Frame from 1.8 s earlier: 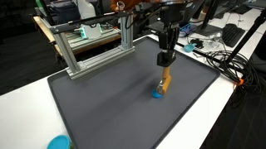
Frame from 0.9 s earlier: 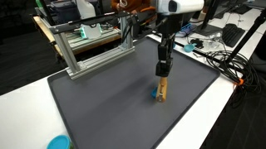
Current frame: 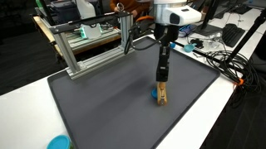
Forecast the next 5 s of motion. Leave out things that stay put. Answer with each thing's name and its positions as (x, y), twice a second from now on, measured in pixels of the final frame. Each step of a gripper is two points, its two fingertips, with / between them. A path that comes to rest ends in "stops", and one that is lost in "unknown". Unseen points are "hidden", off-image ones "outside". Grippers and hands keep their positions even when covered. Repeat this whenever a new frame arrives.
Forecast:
wooden roller with handle: (162, 90) (160, 91) (159, 91) (158, 91) (157, 91) (156, 91) (155, 91) (154, 90) (153, 90) (150, 89) (149, 88)
gripper: (162, 73)/(163, 67) (159, 75)/(160, 69) (157, 75)/(159, 69) (156, 75)/(159, 69) (155, 75)/(158, 69) (154, 75)/(156, 69) (153, 75)/(156, 69) (152, 75)/(155, 69) (150, 75)/(153, 69) (151, 75)/(154, 69) (141, 70)/(145, 65)

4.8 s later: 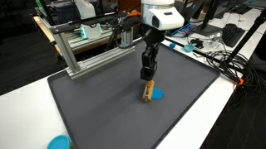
wooden roller with handle: (148, 88) (150, 88) (155, 88) (157, 88) (157, 88) (158, 89) (159, 89) (160, 90) (162, 91) (166, 90) (167, 85)
gripper: (148, 72)/(151, 66) (141, 71)/(145, 66) (153, 68)/(156, 63) (155, 71)/(159, 66) (155, 72)/(158, 66) (156, 74)/(160, 68) (158, 75)/(161, 68) (159, 75)/(163, 69) (161, 76)/(166, 70) (162, 77)/(168, 71) (163, 54)/(169, 48)

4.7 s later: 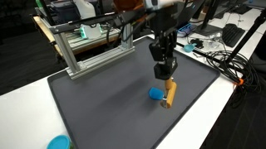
wooden roller with handle: (168, 89) (167, 83) (164, 81) (161, 81) (159, 79) (156, 77) (147, 72) (150, 72) (153, 77) (154, 82) (156, 87)
gripper: (164, 70)/(169, 63) (162, 56)/(167, 50) (160, 64)/(167, 59) (158, 65)/(168, 62) (163, 62)/(172, 60) (152, 61)/(163, 60) (141, 54)/(151, 55) (145, 53)/(155, 53) (145, 54)/(156, 56) (157, 57)/(169, 60) (155, 69)/(166, 71)

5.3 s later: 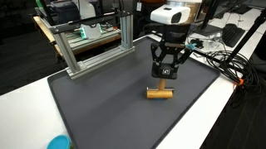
wooden roller with handle: (161, 88) (162, 87) (161, 88) (159, 85) (157, 82) (156, 78) (157, 78) (148, 63) (142, 57) (132, 44) (130, 34)
gripper: (159, 70)/(170, 72) (161, 70)/(172, 71) (159, 70)/(170, 71) (156, 69)/(167, 70) (155, 68)/(166, 69) (153, 64)/(162, 65) (155, 62)/(166, 62) (146, 43)/(156, 44) (140, 36)/(150, 37) (130, 22)/(138, 23) (126, 13)/(134, 14)

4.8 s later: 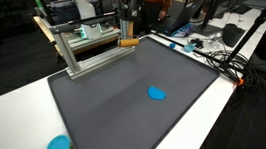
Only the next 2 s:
wooden roller with handle: (129, 34) (130, 33) (121, 31) (115, 29) (115, 28)
gripper: (128, 15)/(136, 15) (127, 15)/(135, 15) (117, 12)/(124, 12) (110, 11)/(118, 11) (109, 11)/(117, 10)

